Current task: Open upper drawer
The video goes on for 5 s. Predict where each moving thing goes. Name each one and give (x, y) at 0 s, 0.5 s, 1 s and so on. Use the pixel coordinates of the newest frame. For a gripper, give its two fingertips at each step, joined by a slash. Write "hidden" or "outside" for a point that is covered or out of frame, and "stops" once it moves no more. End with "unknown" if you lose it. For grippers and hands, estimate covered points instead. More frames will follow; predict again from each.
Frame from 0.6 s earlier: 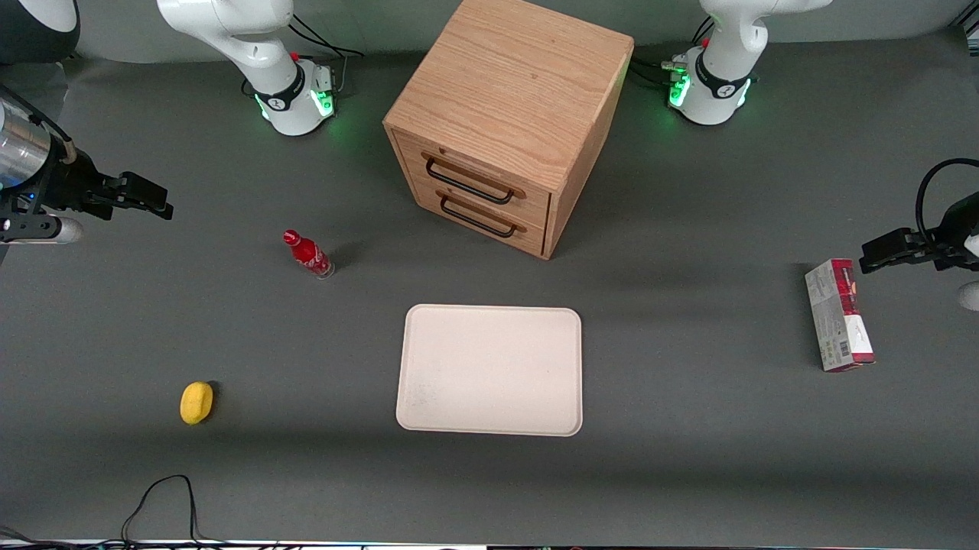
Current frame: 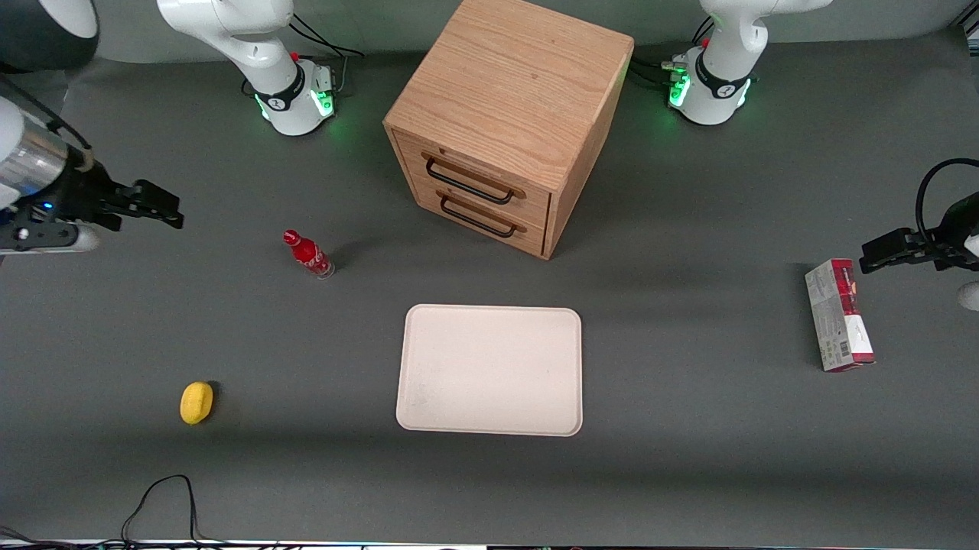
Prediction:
upper wooden drawer with black handle: (499, 125) (499, 125) (499, 125) (499, 125) (499, 125) (499, 125) (497, 128) (477, 168) (455, 209) (445, 228) (441, 235)
gripper: (122, 226)/(179, 223) (254, 232)/(310, 211) (384, 182)/(418, 135) (440, 192)/(462, 144) (444, 215)/(465, 170) (451, 228)/(471, 184) (448, 238)/(467, 195) (422, 280)/(442, 236) (386, 331)/(409, 287) (359, 356)/(388, 312) (270, 366)/(318, 322)

